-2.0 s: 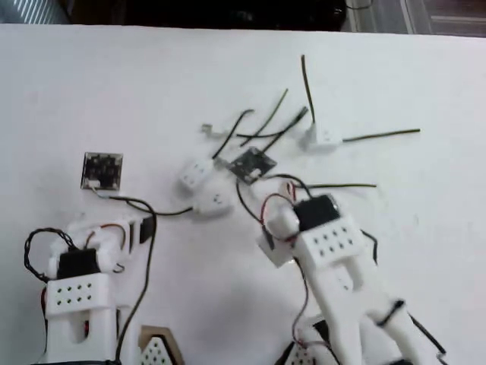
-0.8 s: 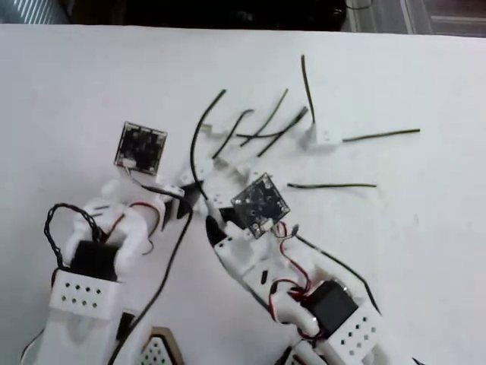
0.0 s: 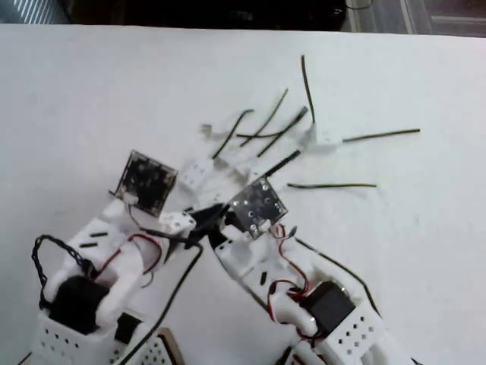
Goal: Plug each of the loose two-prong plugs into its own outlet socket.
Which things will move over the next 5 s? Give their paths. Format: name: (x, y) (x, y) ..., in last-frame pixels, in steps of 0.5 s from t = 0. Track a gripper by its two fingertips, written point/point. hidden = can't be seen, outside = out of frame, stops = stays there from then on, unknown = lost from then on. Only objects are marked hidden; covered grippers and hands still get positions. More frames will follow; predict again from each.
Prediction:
white outlet socket with black cord: (197, 173) (197, 173) (197, 173) (197, 173) (201, 162) (210, 175) (223, 203) (237, 232) (249, 233) stops
white plug with curved black cord: (223, 221) (256, 204) (290, 192) (289, 192) (323, 179) (325, 179) (306, 187) (287, 195) (246, 219) (232, 231) (233, 233)
left gripper: (229, 205)/(223, 203) (200, 202)/(195, 203) (199, 181)/(173, 161) (205, 186)/(183, 163) (209, 175)/(190, 153) (206, 177)/(187, 157) (198, 189)/(180, 170) (191, 200)/(172, 184) (156, 210)/(147, 206) (148, 214)/(142, 213) (148, 215)/(142, 214)
right gripper: (212, 223)/(228, 214) (245, 195)/(262, 192) (280, 182)/(296, 183) (279, 181)/(296, 182) (316, 167)/(330, 173) (318, 167)/(333, 173) (298, 177)/(314, 179) (278, 186)/(295, 186) (237, 219)/(253, 214) (223, 233)/(240, 227) (224, 235)/(240, 229)

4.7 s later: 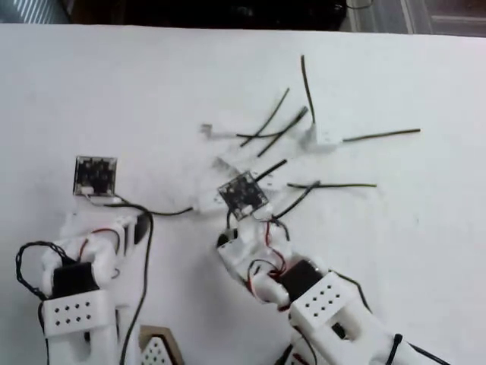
white plug with curved black cord: (230, 234) (235, 232) (235, 236) (235, 240) (236, 242) (236, 243) (236, 243) (239, 245) (240, 241) (242, 239) (244, 237)
right gripper: (221, 236)/(238, 230) (225, 235)/(241, 229) (226, 239)/(242, 232) (226, 245)/(242, 237) (226, 248)/(242, 240) (226, 247)/(242, 240) (226, 246)/(243, 240) (228, 251)/(245, 242) (229, 254)/(288, 212) (232, 256)/(289, 202) (235, 258)/(277, 199)

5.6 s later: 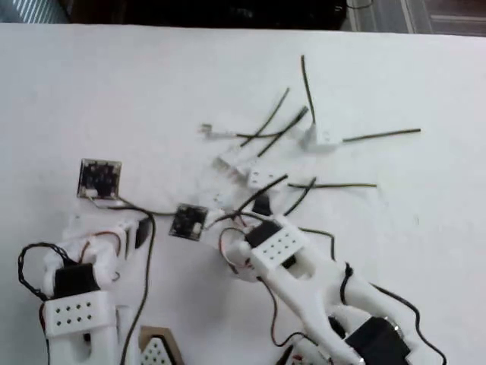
white outlet socket with black cord: (260, 230) (260, 231) (262, 231) (257, 230) hidden hidden hidden (331, 109) stops
white plug with curved black cord: (246, 234) (246, 234) (247, 233) (246, 228) hidden hidden (334, 102) (325, 94) stops
right gripper: (238, 260)/(262, 195) (238, 258)/(261, 193) (236, 252)/(257, 210) (246, 235)/(265, 207) (298, 179)/(317, 160) (337, 116)/(359, 101) (335, 113)/(360, 98) (340, 103)/(371, 93) (317, 126)/(347, 114) (269, 159)/(299, 143) (247, 156)/(277, 140)

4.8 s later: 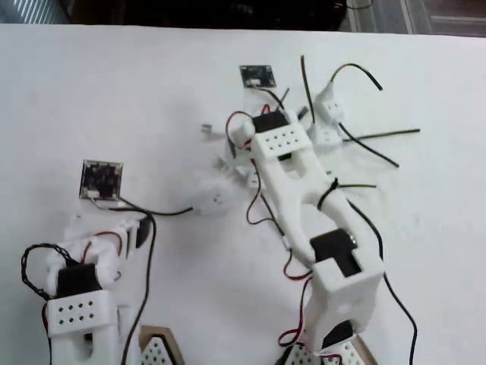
white plug with thick black cord: (247, 166) (247, 160) (246, 154) (246, 148) hidden (266, 219) (264, 222) (262, 223) (258, 221) (257, 221) (249, 230)
right gripper: (248, 157)/(279, 141) (247, 154)/(274, 139) (247, 151)/(268, 138) (246, 148)/(262, 137) (250, 170)/(265, 162) (255, 200)/(269, 193) (256, 218)/(270, 210) (255, 226)/(269, 218) (252, 226)/(266, 217) (251, 225)/(265, 217) (243, 235)/(256, 226)

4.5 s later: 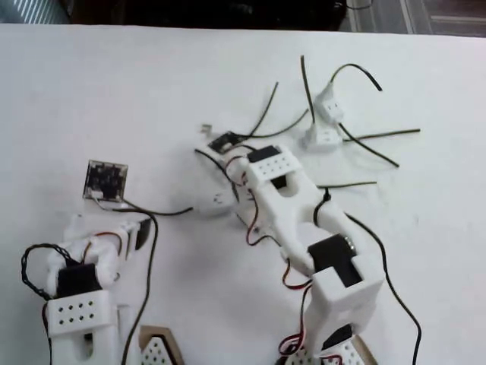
white plug with thick black cord: (257, 221) (249, 230) (247, 234) (256, 230) (258, 227) (257, 222) (234, 211) (219, 213) (214, 214) (235, 205) (275, 186)
left gripper: (151, 220)/(145, 218) (151, 220)/(145, 218) (151, 220)/(145, 218) (151, 220)/(145, 218) (151, 220)/(145, 218) (152, 222)/(146, 221) (142, 184)/(95, 181) (179, 190)/(135, 171) (208, 195)/(164, 168) (213, 206)/(174, 180) (204, 226)/(179, 193)
right gripper: (251, 225)/(265, 217) (243, 235)/(256, 226) (241, 238)/(255, 230) (250, 233)/(263, 225) (251, 230)/(265, 222) (251, 227)/(264, 218) (229, 220)/(243, 211) (211, 220)/(226, 211) (205, 219)/(220, 210) (226, 206)/(242, 199) (264, 179)/(282, 177)

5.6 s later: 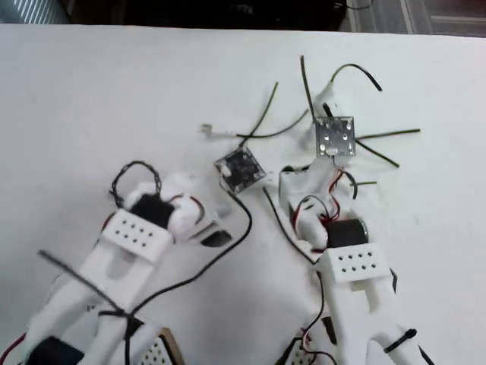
white plug with thick black cord: (296, 175) (298, 173) (304, 172) stops
white outlet socket with black cord: (213, 204) (207, 202) (200, 197) hidden hidden hidden hidden (196, 244) (200, 226) (200, 211) (204, 211)
left gripper: (230, 239)/(204, 193) (231, 227)/(208, 189) (219, 203)/(203, 182) (215, 222)/(199, 200) (211, 241)/(194, 218) (213, 255)/(194, 231) (217, 268)/(197, 238) (219, 272)/(199, 235) (213, 243)/(194, 211) (204, 221)/(184, 194) (199, 229)/(182, 201)
right gripper: (287, 168)/(305, 168) (289, 167)/(308, 167) (296, 165)/(314, 166) stops

